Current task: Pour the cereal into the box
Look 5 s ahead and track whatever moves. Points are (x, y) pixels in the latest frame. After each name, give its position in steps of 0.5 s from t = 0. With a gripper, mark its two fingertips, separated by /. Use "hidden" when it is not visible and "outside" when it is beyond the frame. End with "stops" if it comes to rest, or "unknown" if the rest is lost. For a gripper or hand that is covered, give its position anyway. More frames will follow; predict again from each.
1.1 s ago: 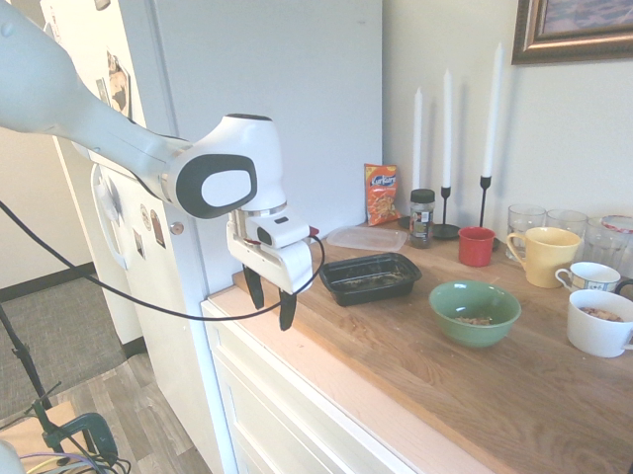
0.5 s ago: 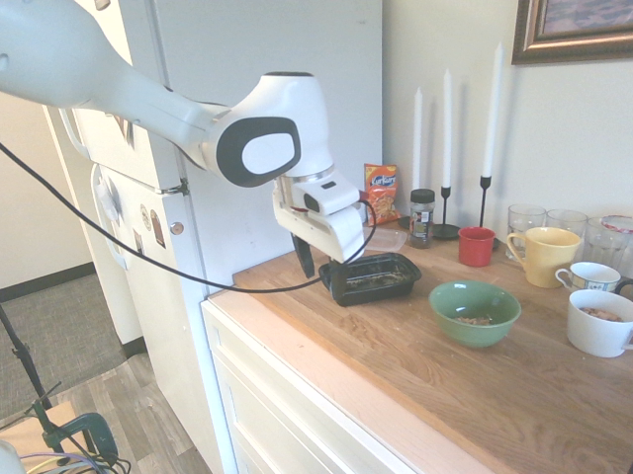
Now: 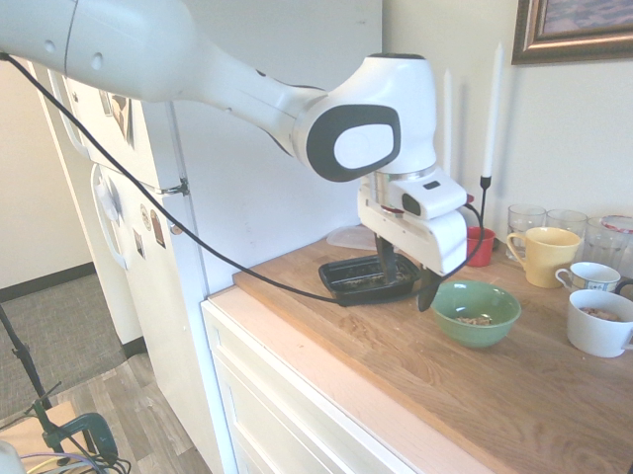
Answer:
green bowl: (475, 313) (475, 313) (475, 313) (475, 313) (472, 314) (465, 314) (455, 296) (438, 265) (417, 248) (404, 238) (415, 222)
cereal pieces: (475, 321) (475, 321) (475, 321) (475, 321) (471, 320) (464, 318) (456, 300) hidden hidden hidden hidden
gripper: (421, 304)/(390, 279) (502, 344)/(466, 310) (510, 354)/(479, 317) (496, 359)/(467, 322) (481, 357)/(464, 335) (473, 350)/(467, 342) (472, 322)/(469, 319) (470, 279)/(467, 277) (434, 240)/(432, 240) (430, 229)/(428, 229) (433, 206)/(431, 208)

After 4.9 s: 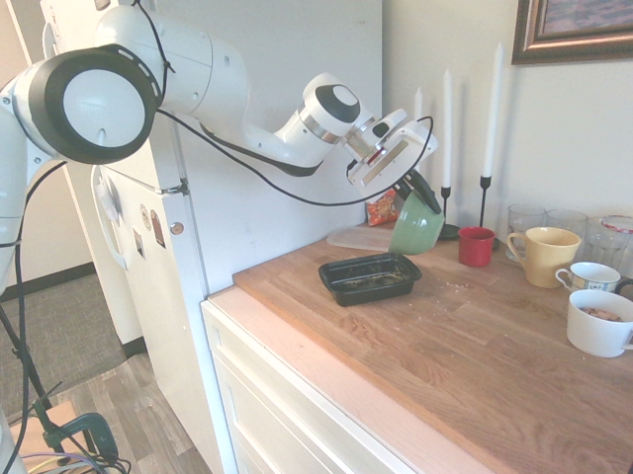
green bowl: (415, 223) (411, 219) (407, 236) (407, 226) (394, 220) (417, 249) (441, 278) (465, 307) (472, 326) stops
gripper: (436, 208)/(434, 210) (424, 199)/(423, 201) (411, 211)/(410, 214) (414, 205)/(413, 207) (417, 211)/(415, 212) (443, 253)/(441, 252) (473, 299)/(471, 296) (482, 341)/(480, 338) (485, 362)/(483, 358) (490, 365)/(484, 355) (508, 333)/(483, 316)

